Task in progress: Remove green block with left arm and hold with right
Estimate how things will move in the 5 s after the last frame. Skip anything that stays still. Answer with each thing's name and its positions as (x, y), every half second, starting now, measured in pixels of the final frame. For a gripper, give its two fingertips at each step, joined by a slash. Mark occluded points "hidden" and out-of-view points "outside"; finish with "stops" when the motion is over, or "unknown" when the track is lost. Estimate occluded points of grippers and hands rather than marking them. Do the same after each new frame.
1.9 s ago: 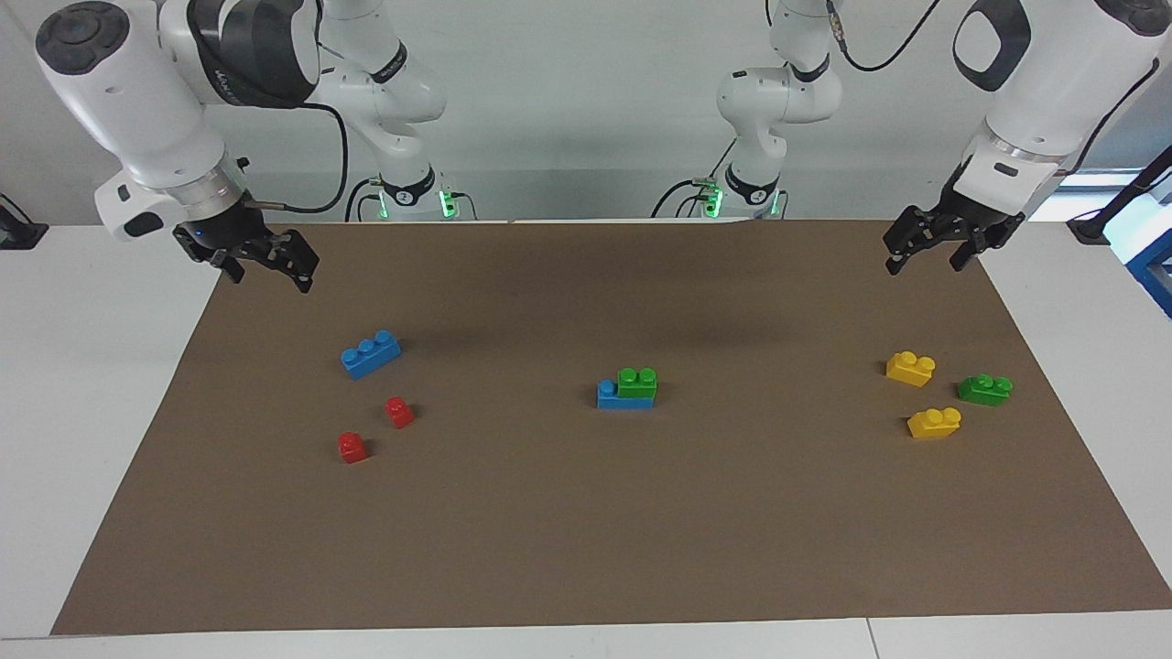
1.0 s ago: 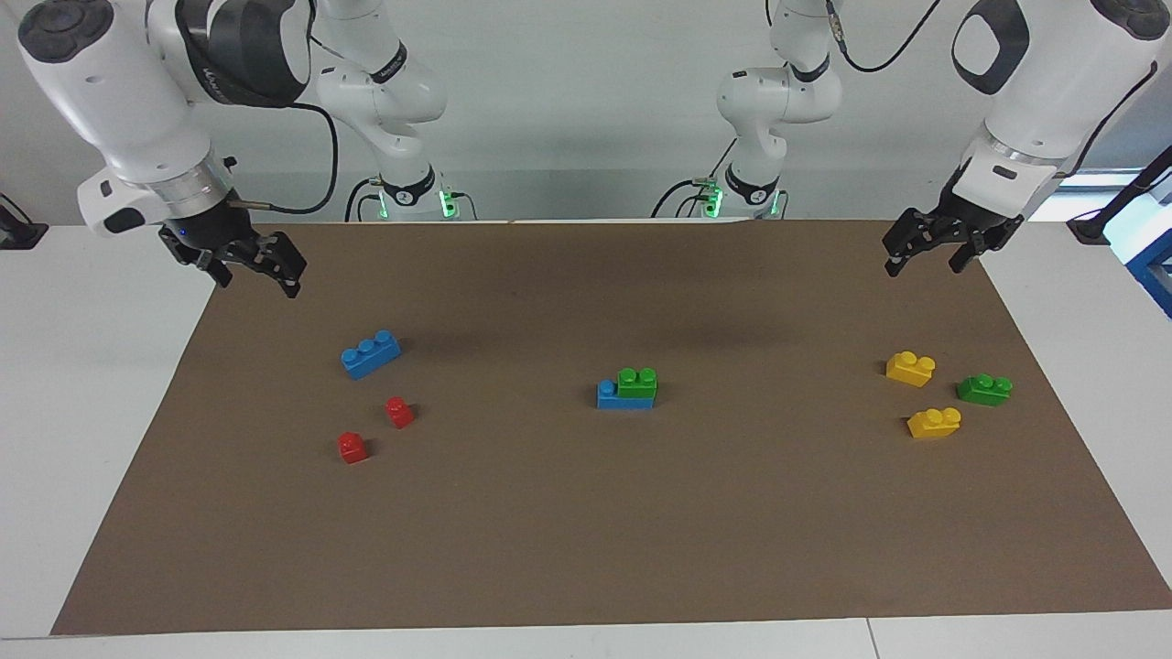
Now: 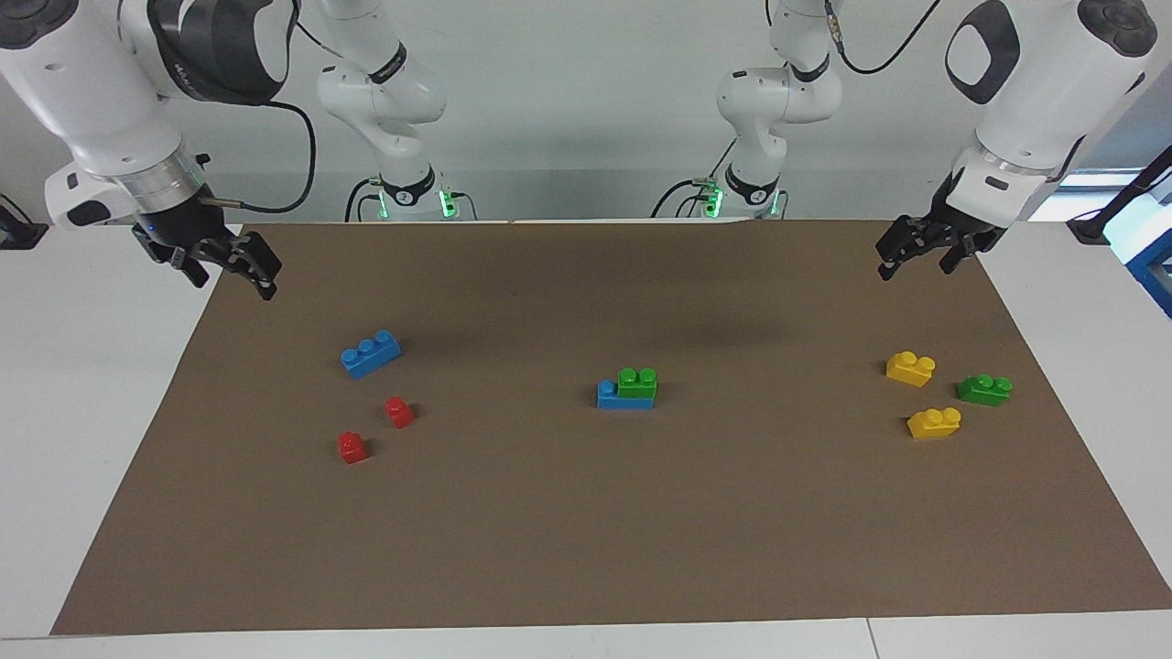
robot's left gripper: (885, 276)/(938, 266) (824, 277)/(871, 257) (749, 285)/(783, 256) (724, 287)/(741, 252) (702, 298)/(701, 259) (688, 315)/(677, 275) (681, 328)/(668, 286) (671, 350)/(658, 308) (668, 359)/(653, 316) (664, 375)/(646, 332) (662, 391)/(642, 348)
robot's right gripper: (203, 283)/(265, 295) (257, 276)/(282, 313) (338, 285)/(336, 337) (396, 311)/(398, 362) (453, 346)/(455, 398) (495, 359)/(499, 411) (538, 377)/(541, 428) (569, 393)/(571, 442) (590, 389)/(592, 438) (586, 383)/(589, 428) (585, 375)/(585, 417)

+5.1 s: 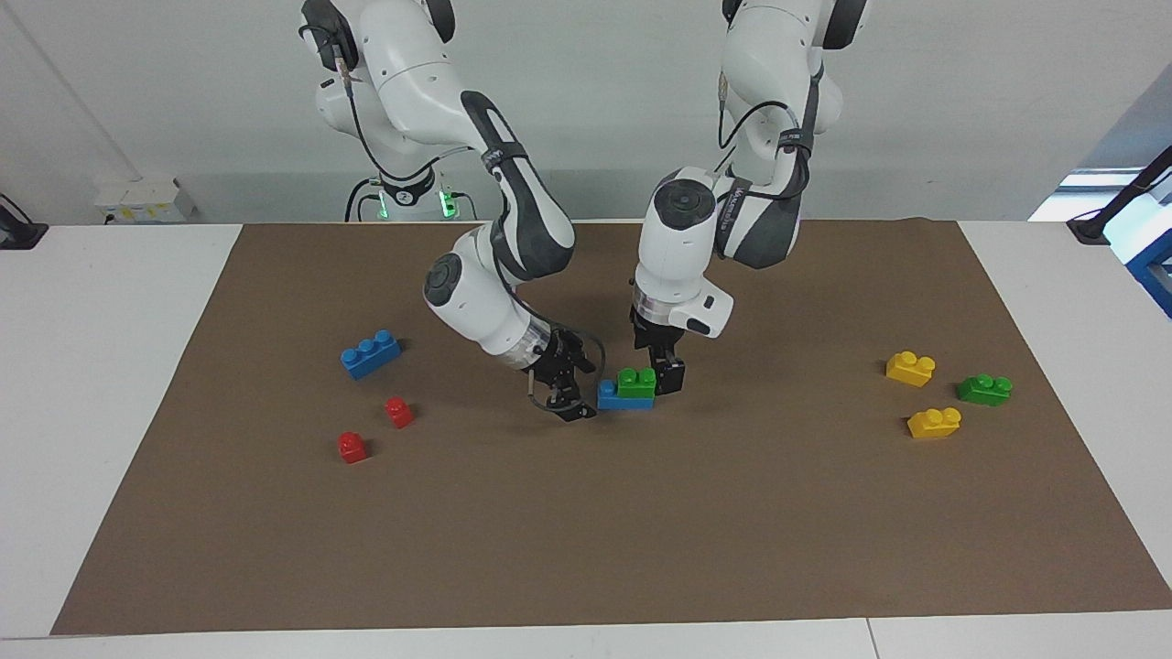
robot's left gripper: (661, 392)/(641, 350) (661, 397)/(640, 354) (660, 397)/(640, 355) (657, 397)/(637, 356) (657, 398)/(637, 357) (656, 399)/(636, 358) (655, 400)/(635, 359) (645, 397)/(627, 357) (641, 396)/(631, 373) stops
robot's right gripper: (591, 374)/(591, 416) (599, 374)/(599, 415) (607, 376)/(607, 415) (613, 378)/(612, 417) (615, 388)/(615, 414) stops

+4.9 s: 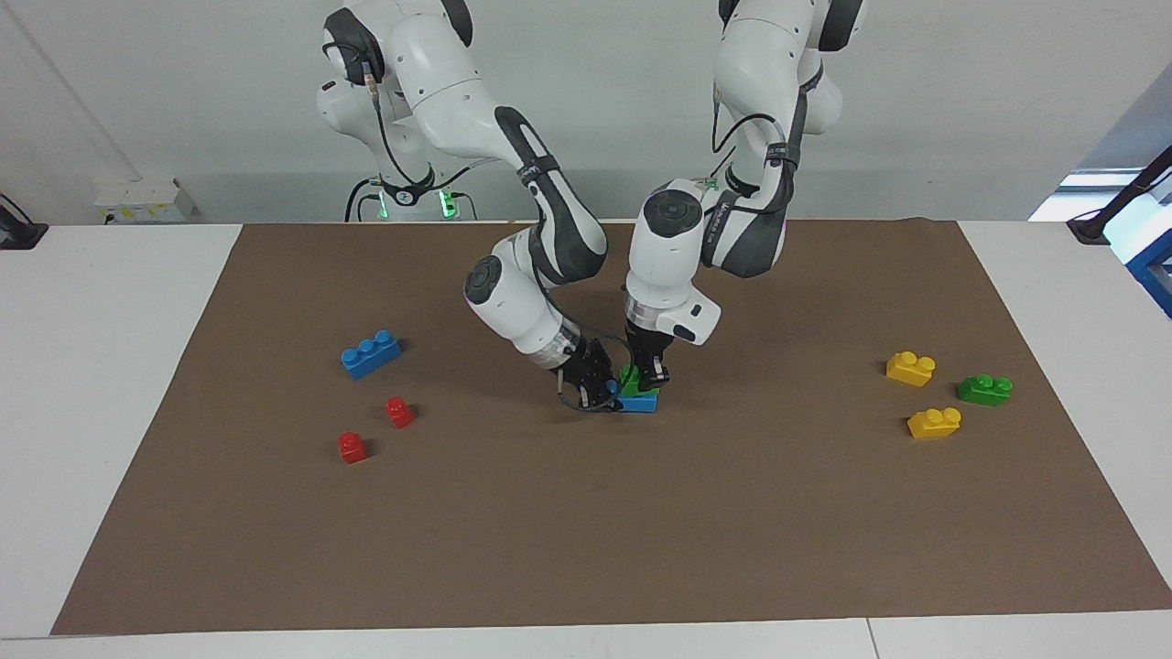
green block: (639, 381) (653, 358) (693, 331) (762, 333) (831, 338) (850, 363) (861, 371) (850, 381) stops
long blue block: (628, 397) (624, 403) (623, 402) (587, 394) (525, 380) (450, 370) (448, 362) (441, 363) (433, 366) stops
robot's left gripper: (644, 390)/(637, 373) (658, 366)/(651, 350) (701, 340)/(695, 323) (761, 342)/(763, 325) (835, 351)/(841, 335) (853, 373)/(856, 358) (866, 380)/(870, 366) (854, 391)/(858, 377) (855, 396)/(861, 383) (852, 399)/(860, 386) (850, 400)/(870, 369)
robot's right gripper: (619, 393)/(619, 409) (616, 399)/(615, 414) (616, 399)/(615, 415) (596, 399)/(598, 415) (504, 381)/(509, 397) (435, 372)/(439, 387) (437, 365)/(441, 379) (431, 365)/(436, 379) (423, 368)/(428, 382) stops

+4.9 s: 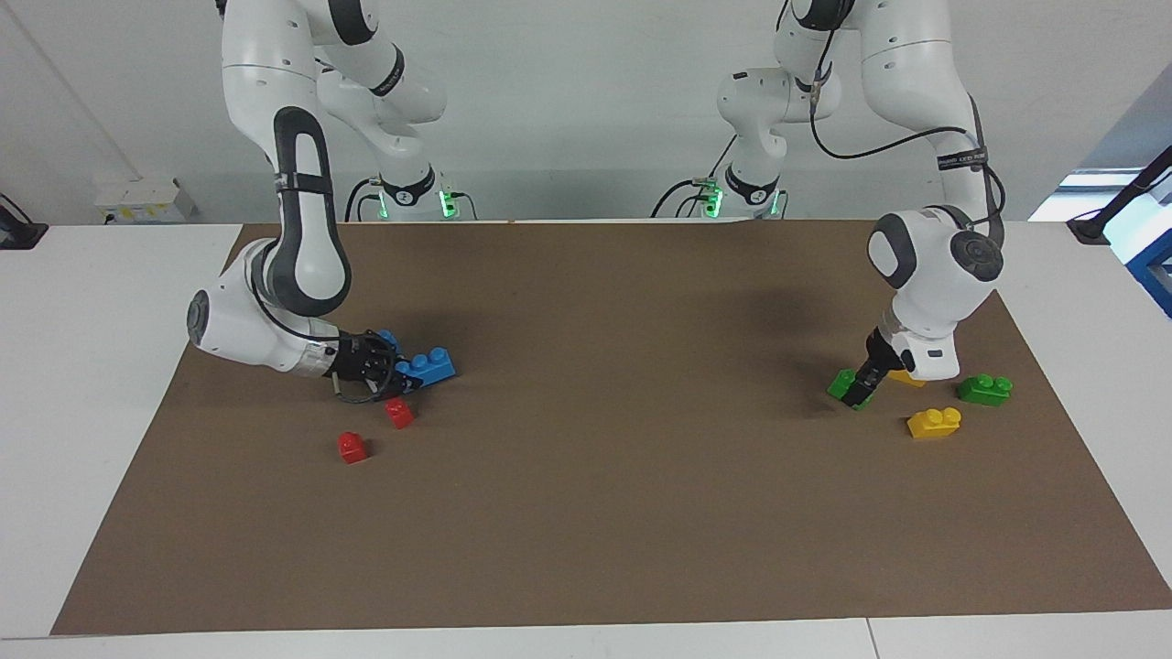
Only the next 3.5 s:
robot's left gripper: (850, 403)/(865, 377) (870, 374)/(892, 342) (911, 327)/(950, 305) (912, 253)/(965, 244) (896, 221)/(952, 215) (892, 247)/(948, 241) stops
robot's right gripper: (416, 371)/(420, 385) (416, 369)/(422, 387) (415, 367)/(422, 391) (412, 355)/(420, 389) (358, 338)/(375, 374) (261, 315)/(301, 342) (250, 245)/(307, 266) (246, 279)/(312, 286)

